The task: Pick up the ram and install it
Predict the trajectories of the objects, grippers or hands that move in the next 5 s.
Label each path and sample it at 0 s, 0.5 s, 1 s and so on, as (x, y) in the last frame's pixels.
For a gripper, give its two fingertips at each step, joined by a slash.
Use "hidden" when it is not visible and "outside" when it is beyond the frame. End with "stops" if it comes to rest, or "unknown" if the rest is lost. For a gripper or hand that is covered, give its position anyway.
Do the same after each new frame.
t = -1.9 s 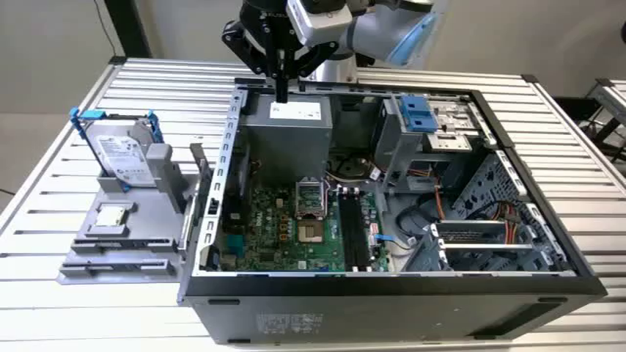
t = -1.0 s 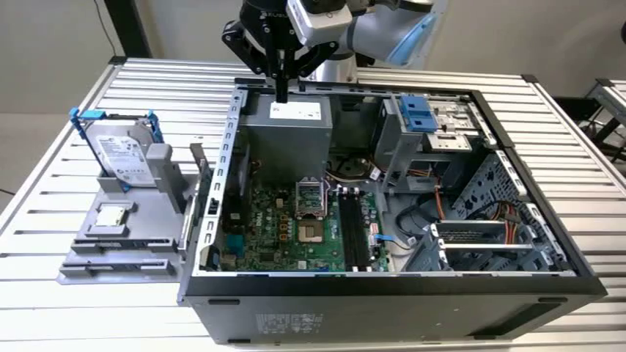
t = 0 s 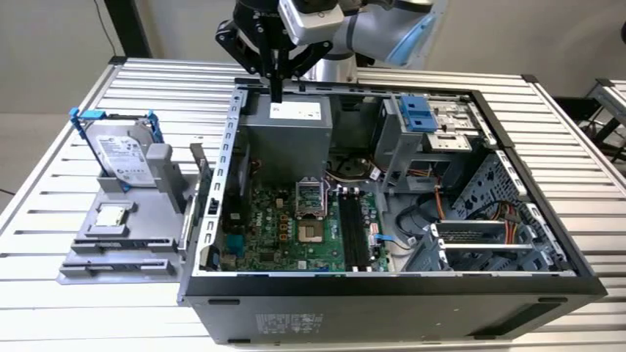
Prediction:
gripper: (276, 98)/(276, 98) (268, 98)/(268, 98) (259, 98)/(259, 98) (251, 97)/(251, 97) (245, 97)/(245, 97) (240, 97)/(240, 97) (236, 97)/(236, 97) (232, 97)/(232, 97) (229, 97)/(229, 97) (225, 97)/(225, 97) (223, 97)/(223, 97)

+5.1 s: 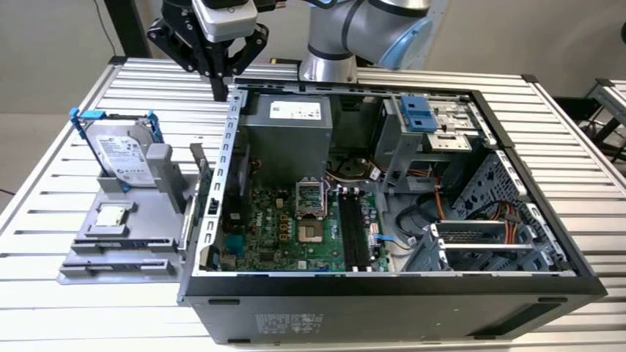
gripper: (223, 97)/(223, 97) (223, 97)/(223, 97) (222, 97)/(222, 97) (214, 96)/(214, 96) (205, 96)/(205, 96) (196, 96)/(196, 96) (188, 96)/(188, 96) (180, 95)/(180, 95) (172, 95)/(172, 95) (162, 95)/(162, 95) (153, 95)/(153, 95)

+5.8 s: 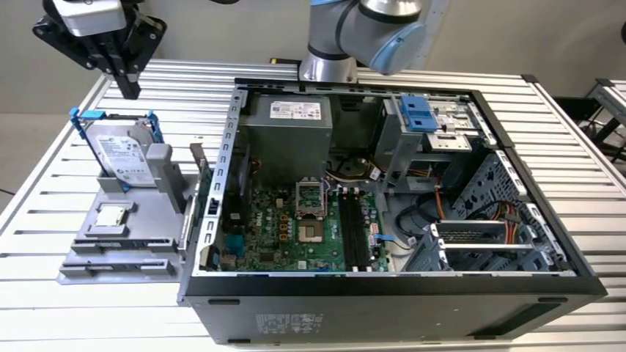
gripper: (136, 94)/(136, 94) (125, 94)/(125, 94) (114, 93)/(114, 93) (106, 93)/(106, 93) (105, 93)/(105, 93) (100, 93)/(100, 93) (95, 95)/(95, 95) (91, 101)/(91, 101) (86, 109)/(86, 109) (79, 116)/(79, 116) (72, 123)/(72, 123)

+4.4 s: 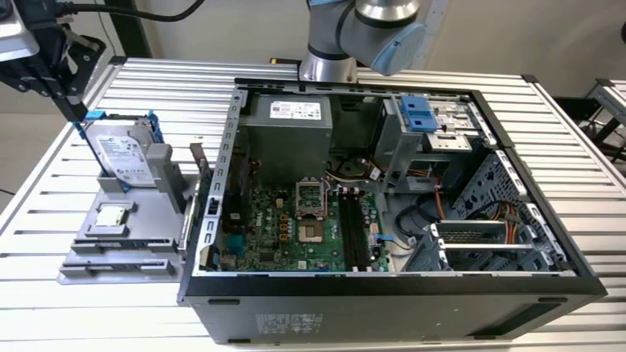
gripper: (80, 115)/(80, 115) (74, 122)/(74, 122) (69, 129)/(69, 129) (66, 135)/(66, 135) (62, 143)/(62, 143) (57, 151)/(57, 151) (52, 160)/(52, 160) (49, 165)/(49, 165) (47, 168)/(47, 168) (45, 172)/(45, 172) (43, 175)/(43, 175)

